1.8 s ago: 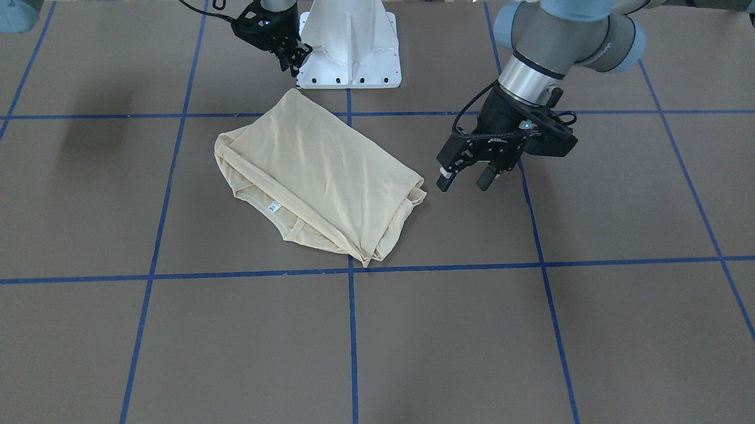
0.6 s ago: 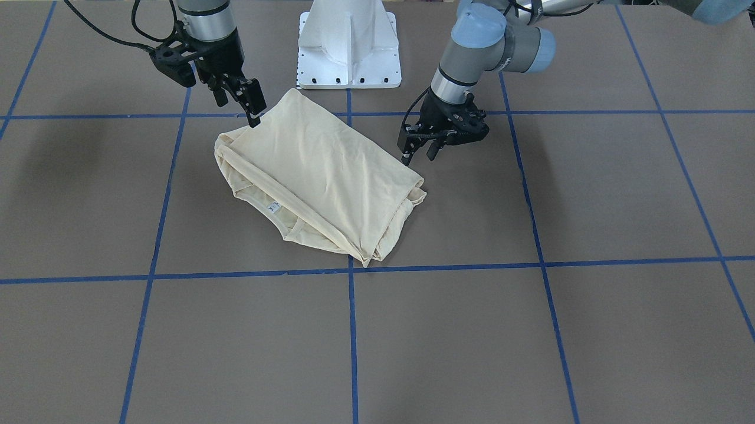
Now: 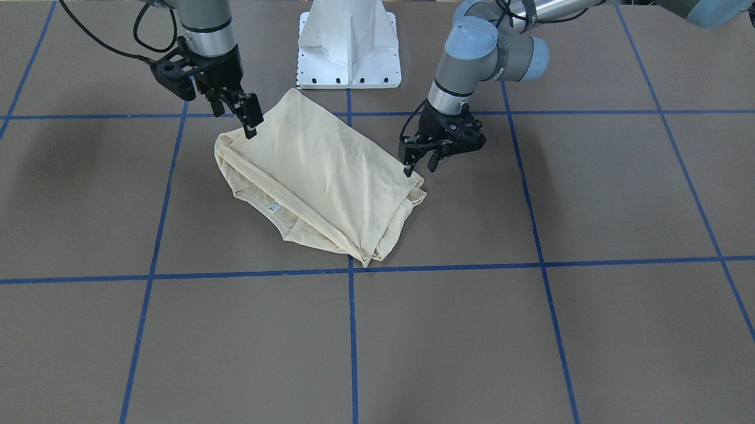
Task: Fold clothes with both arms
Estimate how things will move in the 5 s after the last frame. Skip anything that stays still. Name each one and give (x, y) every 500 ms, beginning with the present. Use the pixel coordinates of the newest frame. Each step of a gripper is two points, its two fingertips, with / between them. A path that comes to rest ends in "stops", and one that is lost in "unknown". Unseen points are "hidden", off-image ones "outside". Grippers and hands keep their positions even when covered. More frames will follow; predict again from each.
cream T-shirt: (321, 179) (324, 181) (328, 182) (336, 189) (363, 214) (390, 238) (394, 242) stops
robot's left gripper: (429, 171)/(407, 175) (426, 178)/(405, 182) (420, 182)/(413, 184) (439, 196)/(439, 196) (466, 252)/(465, 252) (466, 306)/(466, 306) (486, 316)/(473, 317) (512, 289)/(483, 290) stops
robot's right gripper: (251, 137)/(222, 117) (250, 141)/(221, 121) (250, 142)/(221, 121) (250, 143)/(220, 122) (251, 144)/(222, 123) (277, 145)/(247, 127) (308, 150)/(278, 133) (340, 143)/(316, 127) (359, 153)/(344, 137) (357, 159)/(345, 145) (356, 159)/(342, 143)

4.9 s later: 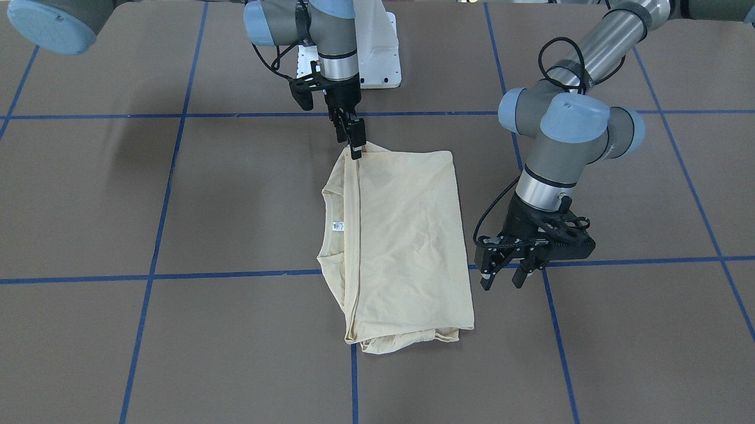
cream T-shirt: (398, 245) (398, 245) (398, 245) (397, 244) (394, 241) (391, 236) (389, 231) (387, 227) stops
robot's left gripper: (515, 286)/(485, 287) (514, 285)/(485, 287) (514, 285)/(485, 288) (515, 285)/(486, 288) (515, 280)/(486, 282) (491, 233)/(465, 234) (449, 148)/(423, 150) (444, 131)/(426, 138) (447, 133)/(430, 140) (438, 141)/(422, 148) (433, 140)/(420, 146)
robot's right gripper: (356, 159)/(343, 143) (355, 159)/(341, 143) (352, 158)/(344, 148) (351, 154)/(350, 153) (347, 150)/(347, 149) (334, 136)/(334, 135) (334, 131)/(333, 131) (333, 131)/(332, 130) (333, 127)/(333, 126) stops

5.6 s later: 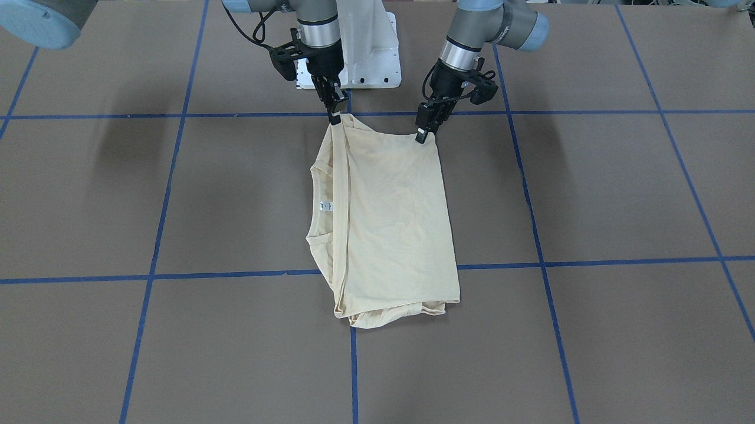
cream T-shirt: (385, 224) (383, 220) (382, 216) (383, 212) (383, 207) (384, 206) (387, 214) (390, 222) (393, 230) (395, 238) (398, 244)
robot's left gripper: (429, 138)/(419, 143) (422, 139)/(422, 139) (413, 112)/(413, 112) (409, 80)/(408, 80) (425, 102)/(424, 103) (430, 153)/(429, 154) (446, 197)/(446, 197) (454, 226)/(454, 227) (458, 255)/(458, 256) (482, 296)/(478, 299) (505, 300)/(485, 315)
robot's right gripper: (336, 124)/(335, 123) (336, 124)/(335, 123) (334, 114)/(333, 113) (324, 90)/(323, 89) (323, 126)/(322, 125) (336, 161)/(335, 160) (346, 200)/(345, 199) (351, 230)/(350, 229) (351, 256)/(350, 255) (357, 302)/(346, 289) (353, 323)/(323, 289)

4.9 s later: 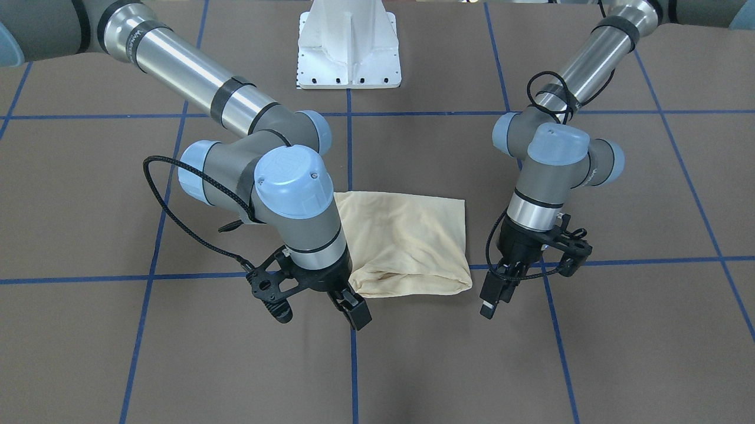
robot's left gripper: (501, 303)/(486, 315) (525, 293)/(495, 304) (629, 274)/(589, 271) outside/(715, 231) outside outside outside outside outside stops
robot's right gripper: (356, 323)/(327, 290) (301, 322)/(269, 290) (182, 303)/(143, 278) (49, 255)/(4, 241) outside outside outside stops

